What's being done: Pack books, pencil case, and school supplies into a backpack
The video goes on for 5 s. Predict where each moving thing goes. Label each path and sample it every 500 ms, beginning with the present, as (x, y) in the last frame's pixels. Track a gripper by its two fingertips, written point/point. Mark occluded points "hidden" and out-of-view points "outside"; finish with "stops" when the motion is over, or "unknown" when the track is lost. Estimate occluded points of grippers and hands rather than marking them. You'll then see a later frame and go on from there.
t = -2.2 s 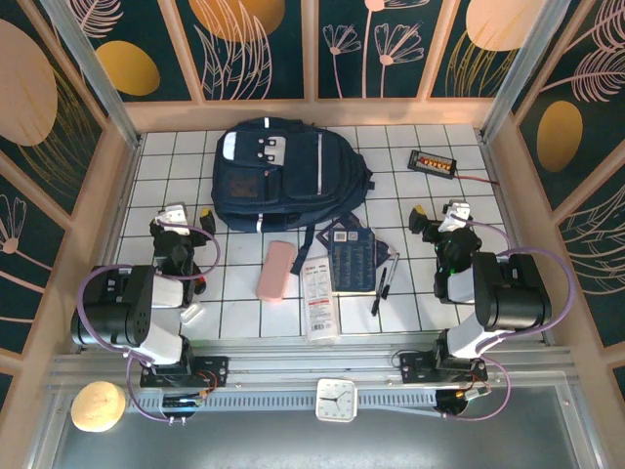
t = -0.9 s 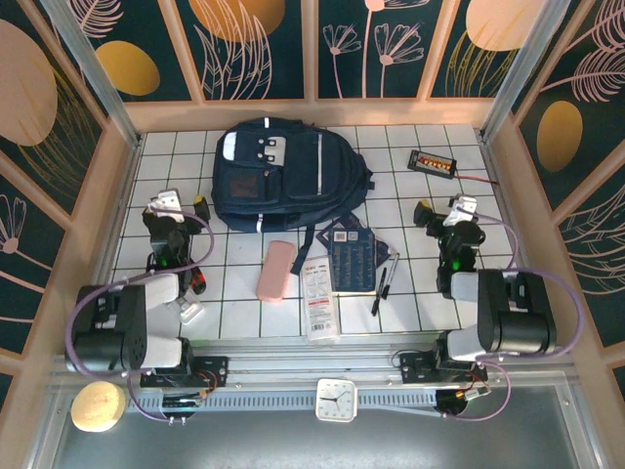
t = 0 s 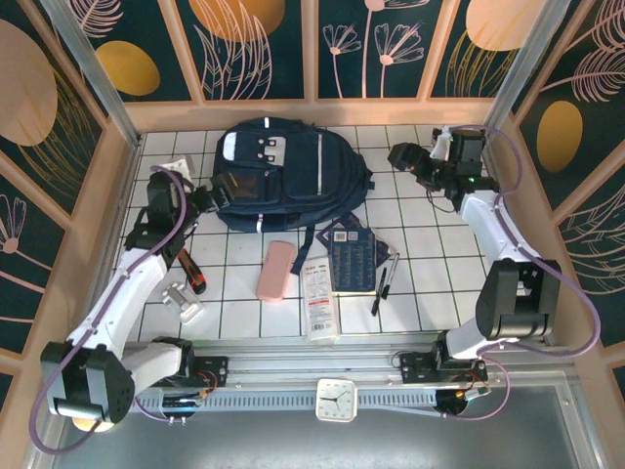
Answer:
navy blue backpack: (289, 177) (289, 177) (289, 177) (286, 172) (283, 167) (278, 167) (277, 179) (277, 186) stops
left gripper: (221, 180)/(235, 181) (244, 177)/(257, 182) (262, 171)/(272, 176) (260, 190)/(270, 196) (258, 209)/(268, 217) (246, 194)/(252, 200) (237, 175)/(243, 183) (287, 187)/(289, 200) (336, 201)/(334, 216) (335, 201)/(331, 215) (322, 197)/(318, 206)
right gripper: (398, 169)/(394, 152) (388, 174)/(371, 155) (375, 176)/(359, 160) (364, 165)/(353, 153) (354, 155)/(347, 146) (326, 174)/(320, 167) (333, 198)/(317, 185) (368, 200)/(348, 182) (387, 197)/(369, 176) (387, 195)/(368, 175) (387, 182)/(370, 166)

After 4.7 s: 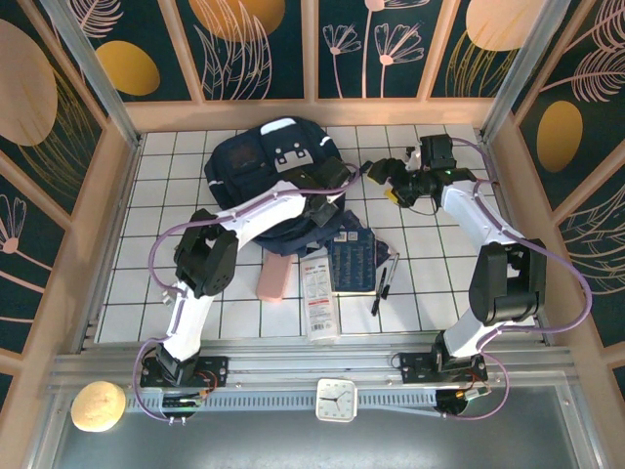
navy blue backpack: (276, 186) (274, 187) (269, 190) (264, 194) (262, 196) (262, 196) (260, 197) (258, 197) (255, 198) stops
left gripper: (335, 200)/(330, 215) (313, 194)/(310, 200) (285, 191)/(282, 196) (268, 196)/(266, 201) (261, 198)/(258, 203) (261, 198)/(258, 203) (259, 198)/(256, 203) (255, 196)/(253, 201) (252, 194)/(249, 199) stops
right gripper: (387, 194)/(367, 175) (387, 173)/(371, 159) (365, 166)/(360, 150) (346, 200)/(350, 186) (332, 210)/(339, 194) (326, 199)/(330, 183) (322, 195)/(326, 182) (321, 195)/(325, 183) (320, 194)/(324, 184) (321, 191)/(323, 184) (325, 196)/(327, 191)

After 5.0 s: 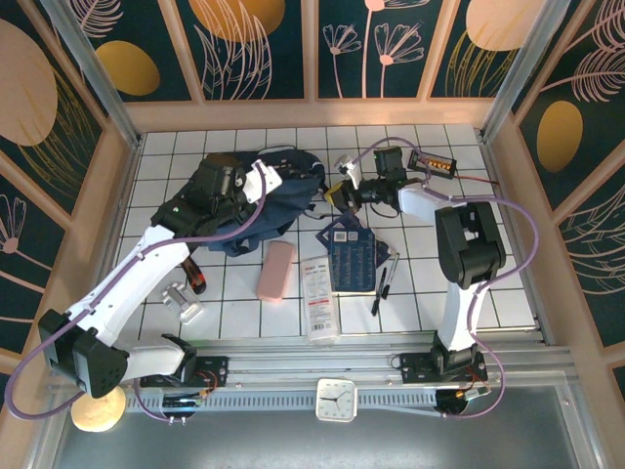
left gripper: (250, 198)/(247, 203) (249, 201)/(246, 206) (249, 204)/(246, 209) (247, 205)/(245, 210) (246, 206)/(244, 211) (248, 211)/(245, 216) (249, 214)/(246, 219) stops
right gripper: (325, 196)/(327, 191) (319, 199)/(322, 190) (313, 200)/(317, 190) (308, 201)/(310, 194) (310, 203)/(312, 199) (310, 209)/(312, 204) (310, 216)/(311, 211) (306, 221)/(308, 216) (310, 219)/(316, 199) (303, 215)/(309, 200) (300, 212)/(305, 201)

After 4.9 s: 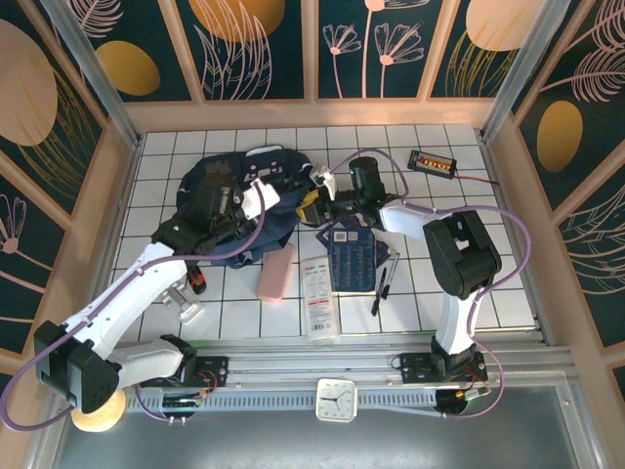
navy blue backpack: (245, 203) (251, 203) (256, 203) (263, 204) (268, 206) (270, 207) (273, 207) (273, 204) (272, 206) (270, 207) (285, 202)
left gripper: (248, 218)/(245, 223) (252, 219)/(249, 224) (257, 221)/(254, 225) (275, 223)/(272, 228) (298, 223)/(295, 228) (307, 220)/(302, 226) (315, 217)/(309, 224) (326, 206)/(318, 216) (330, 192)/(324, 202) (331, 183)/(327, 193) (318, 213)/(309, 228)
right gripper: (299, 212)/(304, 200) (306, 214)/(310, 206) (313, 218)/(315, 212) (313, 221)/(315, 216) (312, 222)/(314, 216) (321, 223)/(322, 216) (329, 224)/(330, 217) (330, 222)/(331, 215) (320, 228)/(321, 221) (315, 231)/(316, 225) (339, 217)/(341, 211)

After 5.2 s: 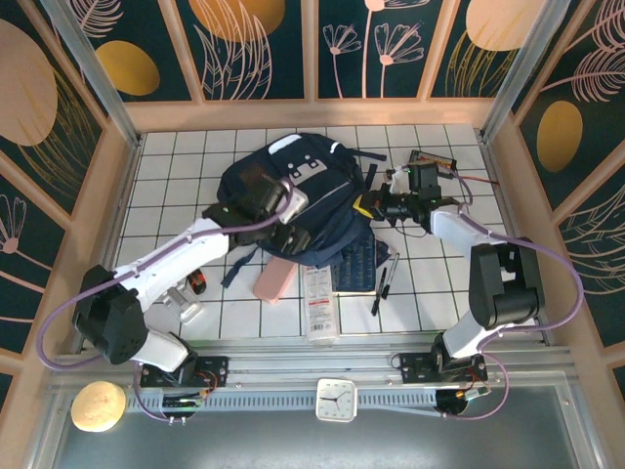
navy blue backpack: (295, 199) (292, 198) (299, 196) (298, 195) (297, 194) (295, 193) (293, 193) (284, 191) (275, 191) (278, 191) (270, 186)
left gripper: (309, 234)/(297, 251) (312, 250)/(299, 265) (311, 246)/(300, 260) (304, 249)/(296, 260) (298, 252)/(291, 260) (293, 255)/(288, 260) (292, 255)/(287, 260) (288, 256)/(283, 261) (290, 245)/(284, 256) (309, 211)/(300, 233) (316, 196)/(319, 212)
right gripper: (353, 207)/(355, 201) (350, 210)/(352, 204) (346, 222)/(348, 213) (347, 216)/(346, 207) (349, 209)/(344, 200) (350, 206)/(343, 196) (350, 213)/(341, 201) (344, 208)/(337, 197) (334, 191)/(332, 185) (331, 176)/(329, 170) (313, 162)/(311, 156)

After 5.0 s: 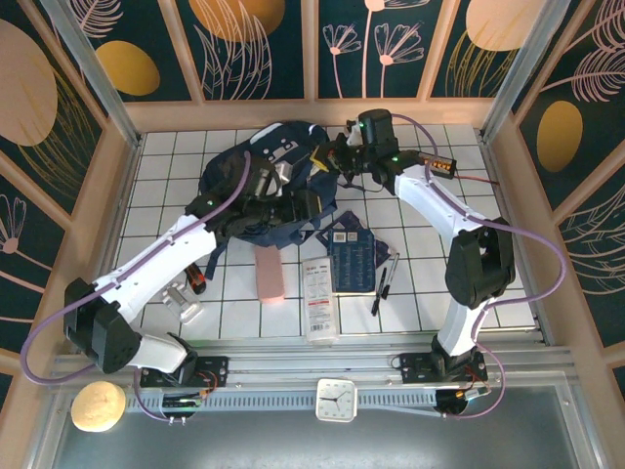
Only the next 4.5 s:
navy blue backpack: (270, 186) (267, 190) (265, 189) (263, 189) (272, 188) (291, 185) (296, 185) (301, 190) (307, 195) (305, 196)
left gripper: (316, 196)/(319, 212) (314, 181)/(316, 193) (305, 183)/(307, 193) (295, 185)/(297, 193) (281, 190)/(283, 197) (264, 197)/(266, 204) (254, 197)/(256, 204) (243, 199)/(245, 206) (260, 202)/(262, 208) (259, 203)/(261, 210)
right gripper: (313, 162)/(311, 156) (303, 168)/(301, 162) (300, 169)/(298, 163) (298, 171)/(296, 165) (311, 175)/(309, 169) (330, 174)/(328, 168) (337, 170)/(335, 164) (346, 172)/(340, 165) (311, 200)/(298, 189) (294, 217)/(285, 203)

